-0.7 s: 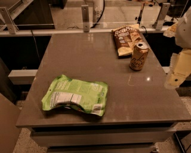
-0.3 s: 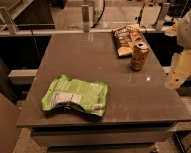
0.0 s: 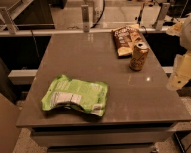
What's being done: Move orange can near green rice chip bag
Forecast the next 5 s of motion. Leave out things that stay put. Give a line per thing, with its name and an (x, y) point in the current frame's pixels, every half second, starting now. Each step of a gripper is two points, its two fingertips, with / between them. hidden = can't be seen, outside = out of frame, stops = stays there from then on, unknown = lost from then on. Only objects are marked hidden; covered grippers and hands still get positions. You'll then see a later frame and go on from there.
robot gripper: (170, 88)/(167, 32) (172, 91)/(169, 34) (171, 92)/(170, 36) (166, 93)/(170, 40) (159, 92)/(171, 46) (156, 89)/(170, 47) (153, 85)/(169, 47) (149, 81)/(166, 46) (143, 76)/(158, 43) (137, 72)/(150, 42) (131, 69)/(141, 43)

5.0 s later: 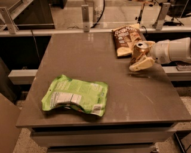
orange can: (139, 56) (134, 53) (131, 51) (128, 49) (121, 49) (111, 50) (99, 52) (97, 57) (95, 61) (94, 65) (96, 66)
robot gripper: (131, 69)/(141, 43) (128, 62)/(134, 45) (125, 59)/(130, 43) (122, 58)/(127, 41) (116, 59)/(121, 41) (106, 61)/(111, 42) (93, 64)/(99, 44) (92, 68)/(97, 49) (90, 73)/(95, 53) (89, 76)/(94, 58) (90, 80)/(95, 56)

